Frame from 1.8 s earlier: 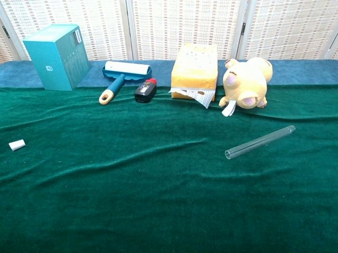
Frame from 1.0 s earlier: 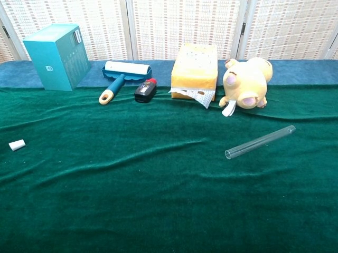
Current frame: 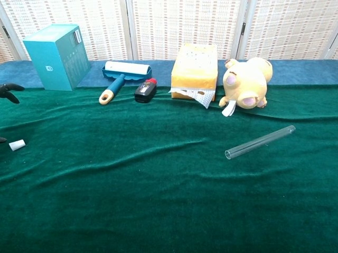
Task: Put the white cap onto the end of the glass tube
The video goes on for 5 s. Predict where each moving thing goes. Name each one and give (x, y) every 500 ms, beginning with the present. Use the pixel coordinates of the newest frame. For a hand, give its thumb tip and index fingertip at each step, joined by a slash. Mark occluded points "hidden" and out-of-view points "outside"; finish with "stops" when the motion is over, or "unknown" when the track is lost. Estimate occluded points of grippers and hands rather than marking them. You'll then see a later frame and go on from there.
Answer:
white cap: (17, 145) (17, 145) (18, 144) (24, 140) (29, 135) stops
left robot hand: (6, 140)/(24, 89) (8, 144)/(26, 96) (12, 147)/(29, 100) (19, 141)/(37, 96) (26, 133)/(44, 89) (25, 130)/(43, 87) (14, 126)/(33, 86) (13, 129)/(25, 108) (17, 136)/(26, 123) (25, 138)/(32, 127) (27, 139)/(32, 130)

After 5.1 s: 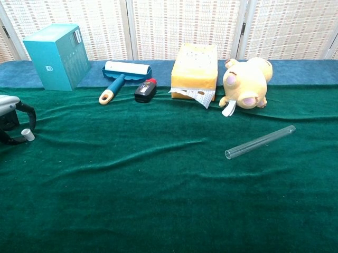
white cap: (28, 134) (28, 134) (28, 132) (27, 125) (22, 122) (18, 122) (16, 125) (16, 127) stops
left robot hand: (27, 139)/(32, 131) (27, 136)/(32, 131) (27, 133)/(32, 128) (26, 127)/(31, 122) (20, 124)/(26, 118) (16, 123)/(22, 116) (14, 126)/(20, 120) (14, 128)/(20, 122) stops
right robot hand: outside outside outside outside outside (309, 136)/(293, 123) (277, 144)/(264, 133) (265, 146)/(256, 137) (267, 145)/(259, 136) (264, 146)/(258, 138) (260, 144)/(255, 137)

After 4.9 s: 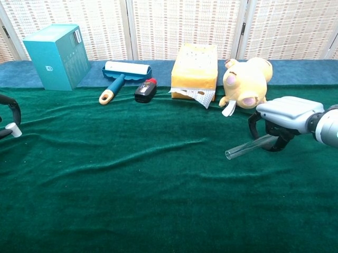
white cap: (14, 130) (16, 120) (43, 81) (69, 49) (89, 48) (102, 50) (110, 52) (115, 53) (115, 54) (117, 55) (112, 57)
clear glass tube: (260, 142) (250, 132) (215, 116) (181, 103) (160, 102) (151, 100) (149, 97) (147, 97) (147, 96) (145, 96) (142, 97)
left robot hand: (12, 131)/(17, 125) (13, 121)/(19, 114) (38, 81)/(45, 74) (63, 49)/(70, 41) (83, 47)/(91, 38) (97, 50)/(104, 40) (106, 53)/(113, 43) (110, 54)/(118, 44) (111, 56)/(119, 46) (113, 57)/(121, 48) (115, 61)/(121, 52)
right robot hand: (262, 146)/(257, 139) (252, 137)/(248, 128) (217, 124)/(216, 114) (184, 112)/(184, 102) (162, 111)/(163, 102) (154, 111)/(154, 102) (152, 108)/(152, 100) (150, 107)/(150, 99) (150, 106)/(150, 99) (148, 106)/(147, 100) (144, 106)/(145, 100)

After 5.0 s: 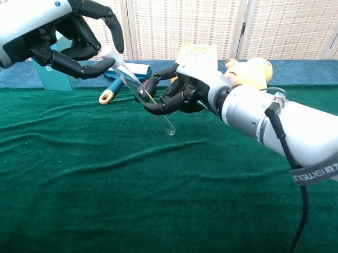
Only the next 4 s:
white cap: (112, 57) (110, 60) (111, 66) (139, 89) (168, 125) (182, 149) (186, 153) stops
clear glass tube: (142, 97) (141, 98) (147, 98) (179, 105) (208, 123) (219, 136) (223, 139) (224, 141) (224, 141)
left robot hand: (115, 61)/(121, 52) (116, 63)/(125, 53) (115, 73)/(131, 28) (90, 82)/(109, 17) (62, 88)/(78, 27) (47, 95)/(61, 38) (30, 99)/(44, 47) (11, 99)/(26, 52) outside
right robot hand: (144, 106)/(145, 100) (143, 107)/(145, 101) (150, 107)/(151, 99) (182, 112)/(180, 103) (209, 128)/(208, 119) (223, 136)/(218, 132) (244, 119)/(230, 118) (267, 102)/(250, 98) outside

